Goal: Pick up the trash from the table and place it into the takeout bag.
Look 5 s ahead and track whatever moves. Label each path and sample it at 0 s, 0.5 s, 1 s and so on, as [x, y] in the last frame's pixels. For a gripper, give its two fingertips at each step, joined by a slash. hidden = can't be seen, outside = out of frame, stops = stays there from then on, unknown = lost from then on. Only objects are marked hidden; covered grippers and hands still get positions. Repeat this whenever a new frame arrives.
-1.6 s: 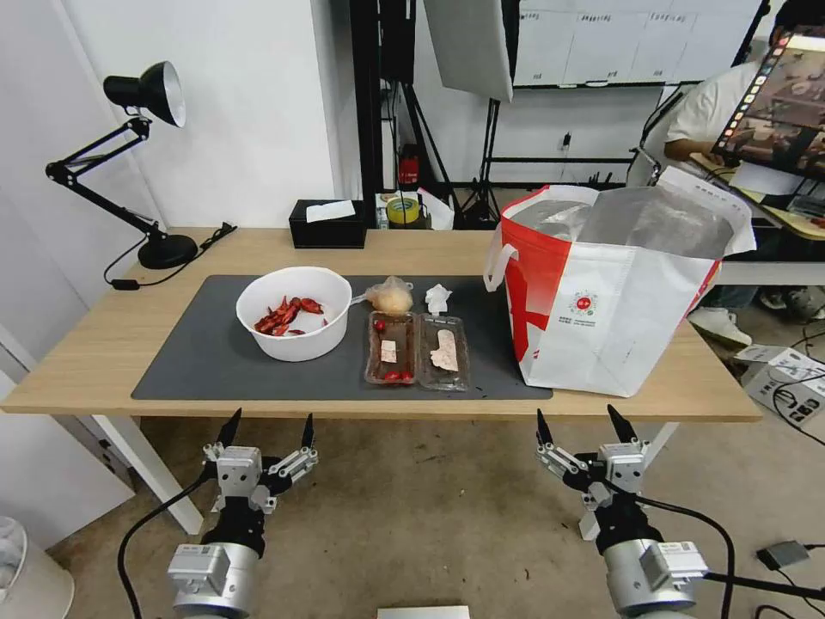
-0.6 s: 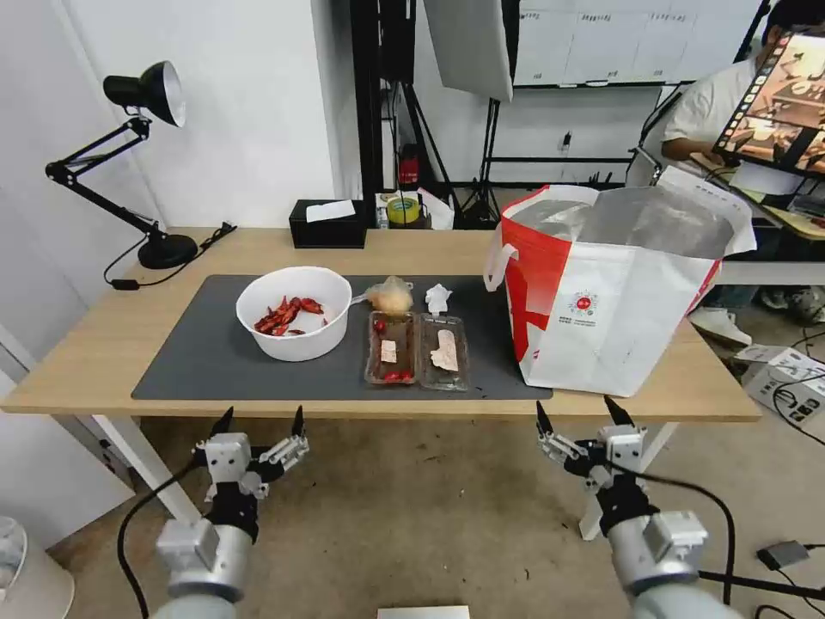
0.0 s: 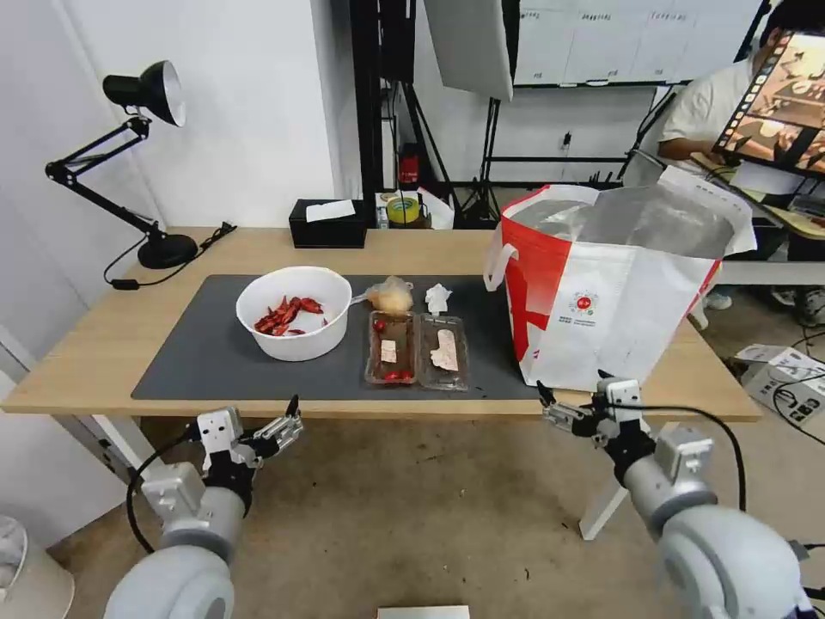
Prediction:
robot's right gripper: [602, 375]/[540, 385] [591, 374]/[532, 385] [574, 373]/[517, 380] [513, 381]/[468, 365] [463, 394]/[429, 360] [445, 390]/[418, 348] [437, 397]/[411, 353] stops

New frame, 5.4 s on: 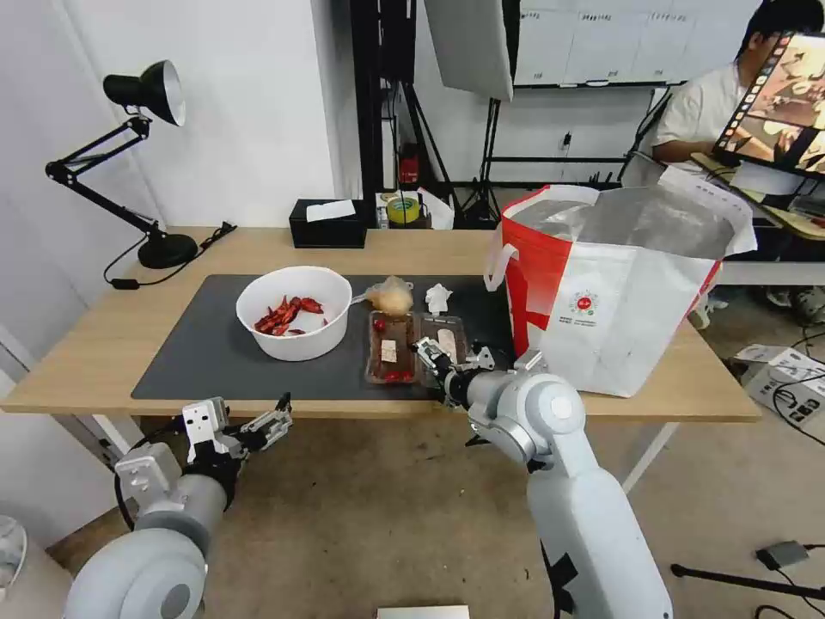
clear plastic clamshell container: [418, 351] [420, 347] [420, 342] [414, 336] [405, 336] [395, 339] stops
robot's right gripper: [434, 392]/[410, 348] [441, 387]/[412, 347] [445, 377]/[413, 342] [450, 356]/[411, 329] [443, 339]/[402, 314] [402, 350]/[368, 316] [400, 332]/[362, 303] [415, 274]/[388, 277] [395, 297]/[391, 300] [391, 314]/[390, 314] [393, 319]/[393, 319]

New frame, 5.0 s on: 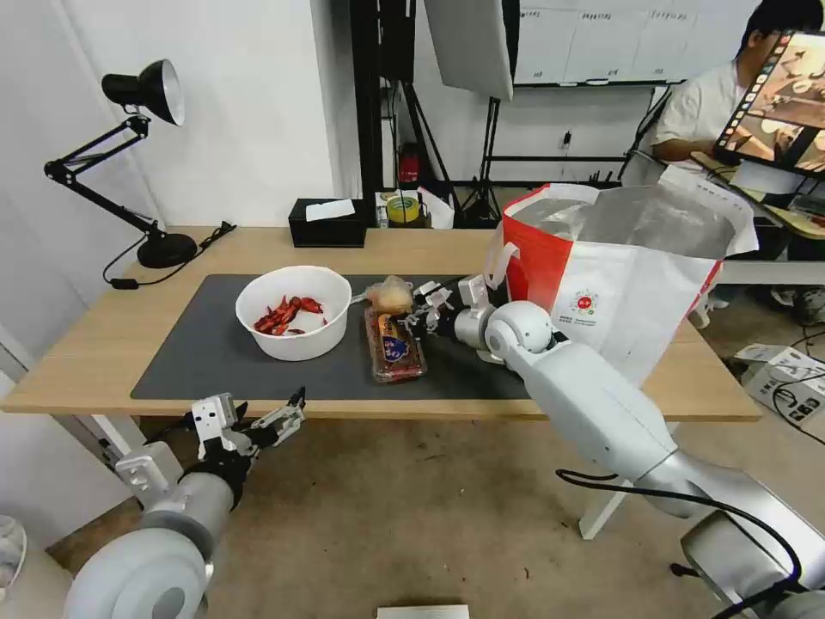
robot's left gripper: [244, 407]/[301, 389] [268, 391]/[319, 374] [300, 385]/[340, 363] [314, 381]/[351, 357] [333, 372]/[368, 348] [351, 362]/[382, 337] [357, 367]/[389, 342] [354, 370]/[388, 346] [357, 366]/[391, 343] [363, 371]/[397, 346] [365, 370]/[397, 345]
robot's right gripper: [393, 319]/[393, 319] [387, 322]/[387, 322] [378, 324]/[378, 324] [381, 327]/[380, 328] stops

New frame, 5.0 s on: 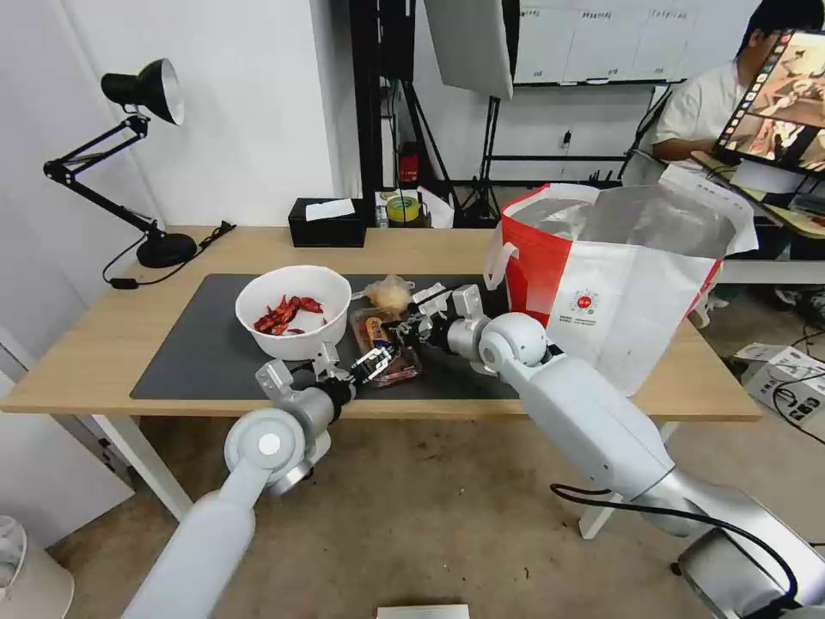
clear plastic clamshell container: [385, 346] [385, 346] [387, 344] [389, 342] [387, 341] [385, 339] [382, 332] [384, 332] [389, 326] [426, 271] [462, 216]
robot's left gripper: [365, 370]/[397, 345] [372, 364]/[391, 349] [382, 356]/[383, 356] [383, 357]/[383, 357] [381, 358]/[381, 358] [378, 358]/[378, 358] [371, 348]/[372, 348] [377, 351]/[377, 351] [381, 349]/[381, 349] [380, 317]/[381, 317] [410, 247]/[411, 247]
robot's right gripper: [384, 327]/[384, 327] [384, 327]/[384, 327] [382, 327]/[382, 327] [382, 320]/[382, 320] [408, 300]/[408, 300] [426, 300]/[425, 300] [490, 342]/[489, 343] [523, 363]/[494, 374] [544, 354]/[493, 373] [546, 386]/[495, 404] [549, 403]/[497, 418]

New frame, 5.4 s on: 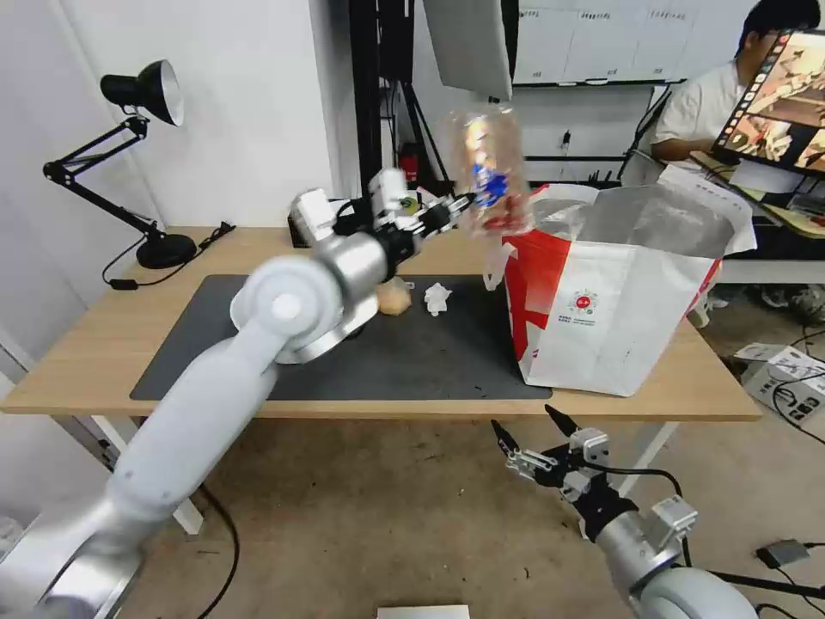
clear plastic clamshell container: [491, 172] [558, 158] [577, 156] [584, 166] hidden hidden hidden hidden hidden hidden hidden
robot's left gripper: [473, 198]/[473, 198] [542, 179]/[542, 179] [569, 175]/[569, 175] [567, 190]/[567, 190] [558, 197]/[580, 197] [540, 178]/[600, 173] [448, 209]/[507, 206] [344, 264]/[397, 264] [286, 302]/[344, 316] [212, 371]/[274, 378] [214, 398]/[275, 400]
robot's right gripper: [547, 410]/[495, 425] [545, 416]/[493, 430] [539, 419]/[487, 434] [537, 422]/[484, 436] [536, 422]/[484, 437] [537, 420]/[484, 435] [541, 412]/[488, 428] [547, 400]/[491, 418] [553, 394]/[496, 412] [560, 391]/[502, 409] [580, 402]/[519, 415]

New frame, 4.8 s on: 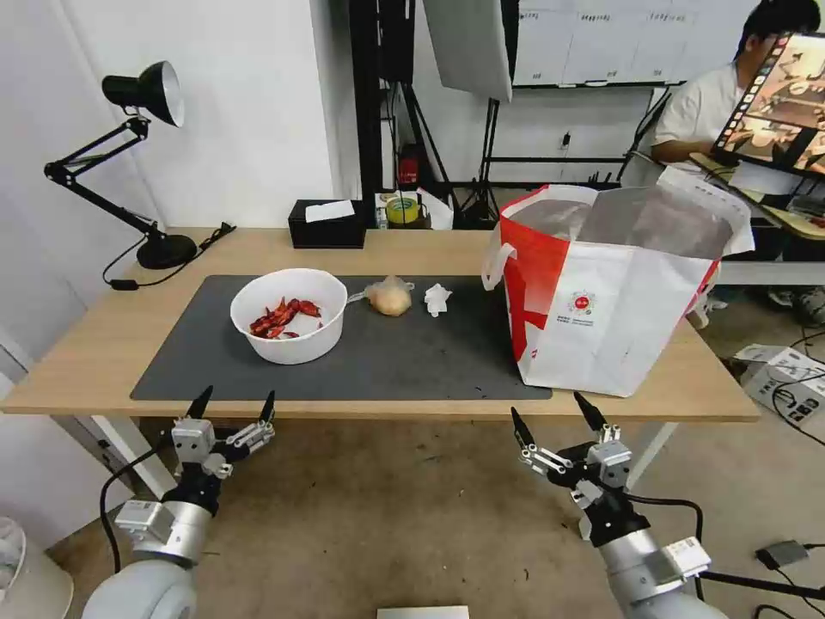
robot's left gripper: [211, 386]/[272, 390] [214, 398]/[273, 400] [221, 400]/[279, 403] [226, 404]/[283, 407] [228, 404]/[286, 408] stops
robot's right gripper: [573, 396]/[513, 411] [579, 409]/[519, 420] [576, 415]/[516, 426] [571, 413]/[512, 425] [553, 390]/[496, 406] [514, 358]/[462, 384] [500, 334]/[450, 357] [486, 323]/[435, 340] [482, 316]/[431, 326] [477, 295]/[425, 302] [486, 294]/[435, 294]

